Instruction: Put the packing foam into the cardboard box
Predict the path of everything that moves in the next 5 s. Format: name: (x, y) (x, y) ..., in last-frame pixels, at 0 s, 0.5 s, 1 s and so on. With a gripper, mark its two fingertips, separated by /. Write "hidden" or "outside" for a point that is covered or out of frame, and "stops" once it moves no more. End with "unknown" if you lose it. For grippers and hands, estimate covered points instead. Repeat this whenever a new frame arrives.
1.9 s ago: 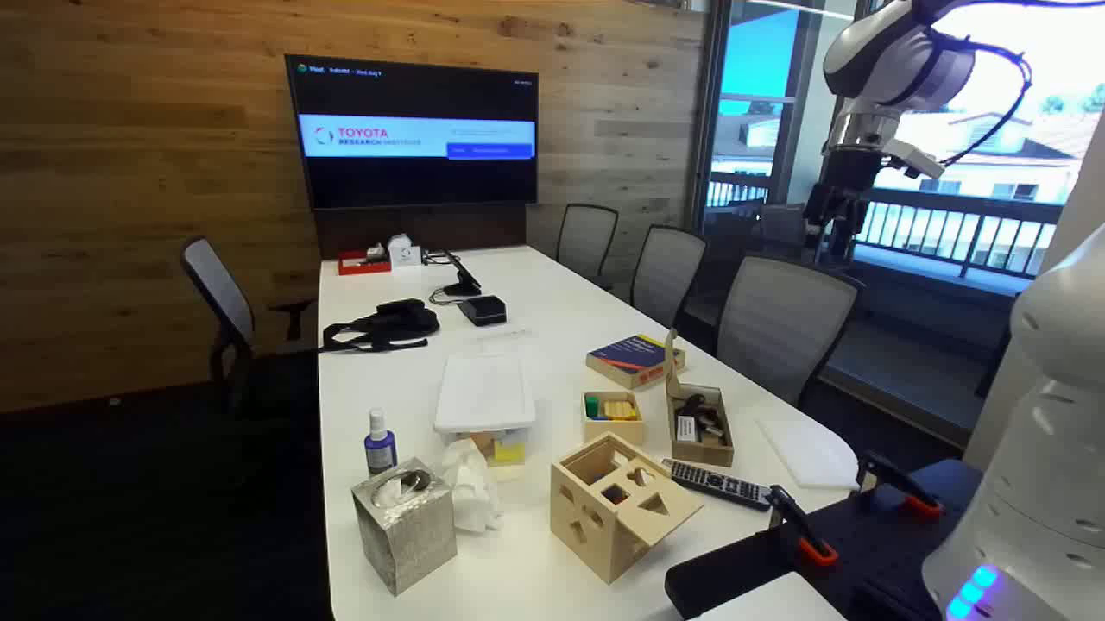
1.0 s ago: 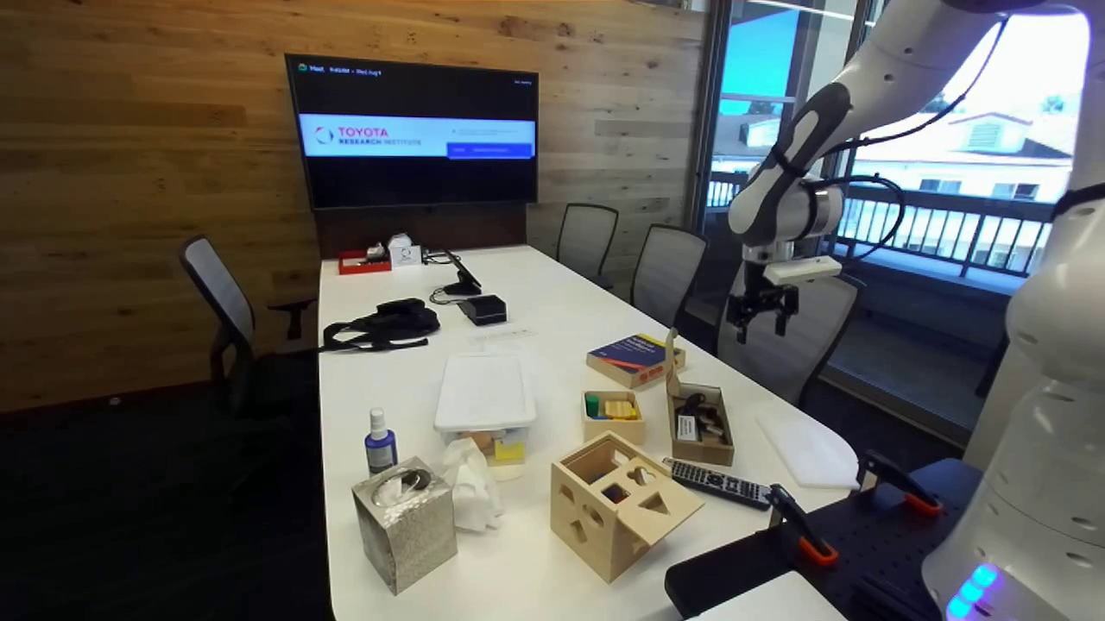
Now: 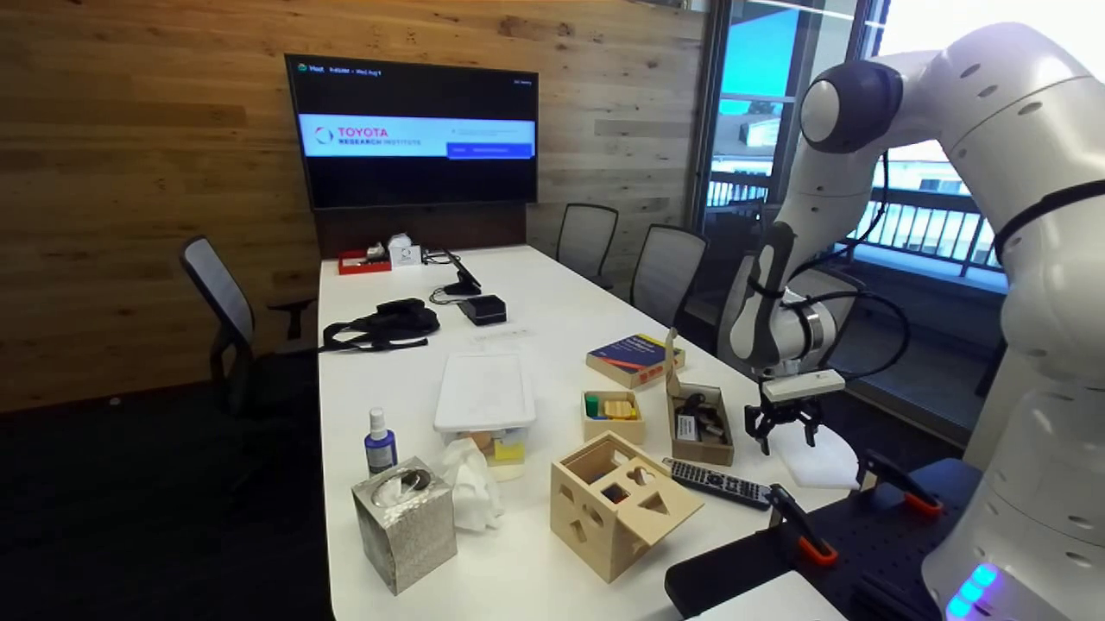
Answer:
white packing foam: (808, 452) (808, 452) (811, 452) (815, 452) (815, 447) (750, 415) (703, 400) (707, 391) (711, 378) (693, 371) (691, 395)
cardboard box: (696, 414) (696, 414) (696, 414) (696, 414) (696, 414) (694, 414) (668, 411) stops
gripper: (809, 445)/(768, 453) (813, 450)/(772, 457) (812, 455)/(774, 462) (807, 456)/(784, 460) (794, 449)/(793, 449) (741, 411)/(741, 411) (706, 402)/(706, 402) (722, 390)/(722, 390) (723, 376)/(723, 376) (704, 376)/(704, 376) (698, 410)/(698, 410)

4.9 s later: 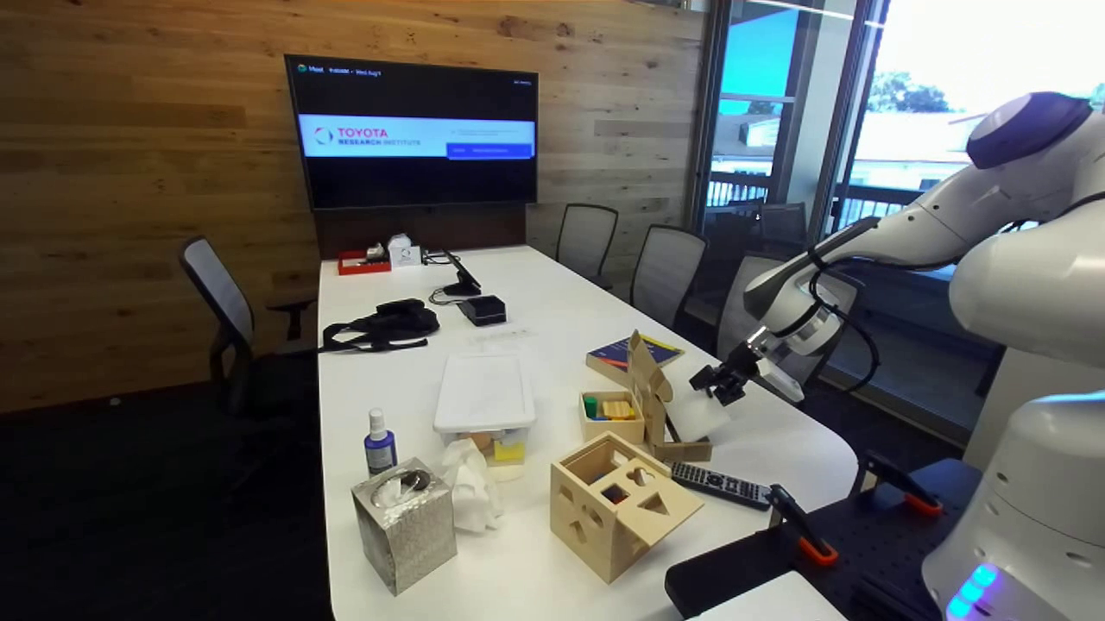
gripper: (700, 408)/(700, 408) (692, 408)/(692, 408) (696, 405)/(696, 405) (690, 409)/(690, 409) (683, 408)/(683, 408) (678, 412)/(678, 412) (680, 416)/(680, 416) (688, 420)/(688, 420) stops

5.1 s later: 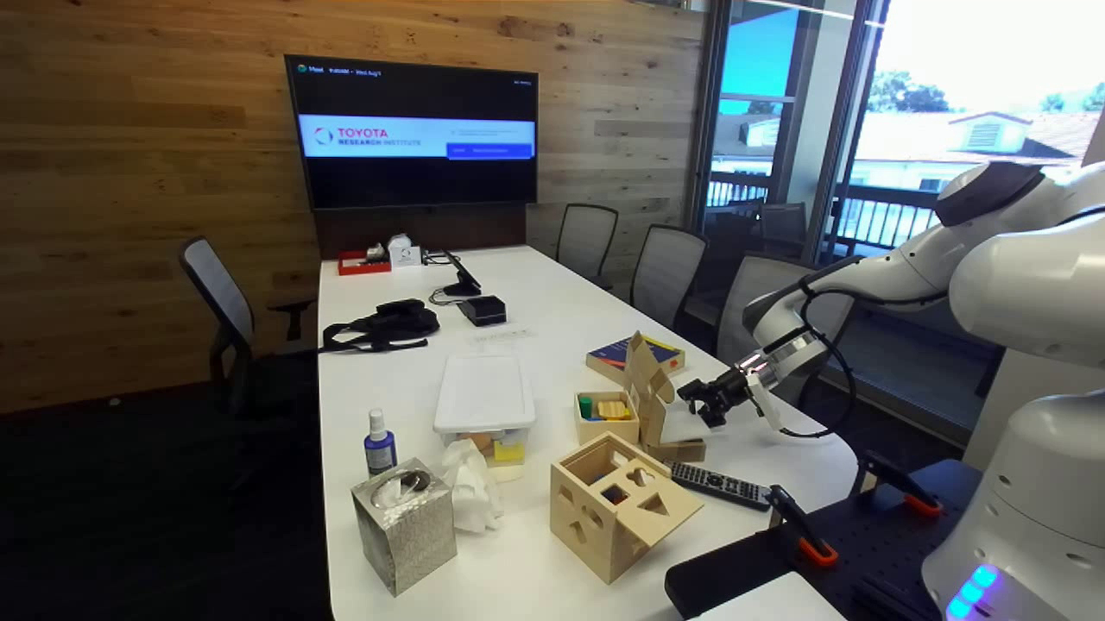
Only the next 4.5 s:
gripper: (681, 424)/(681, 424) (678, 424)/(678, 424) (669, 426)/(669, 425) (665, 426)/(656, 412) (670, 426)/(654, 400) (682, 416)/(663, 393) (683, 404)/(663, 384) (704, 406)/(680, 388) (699, 391)/(672, 378) (699, 343)/(669, 336)

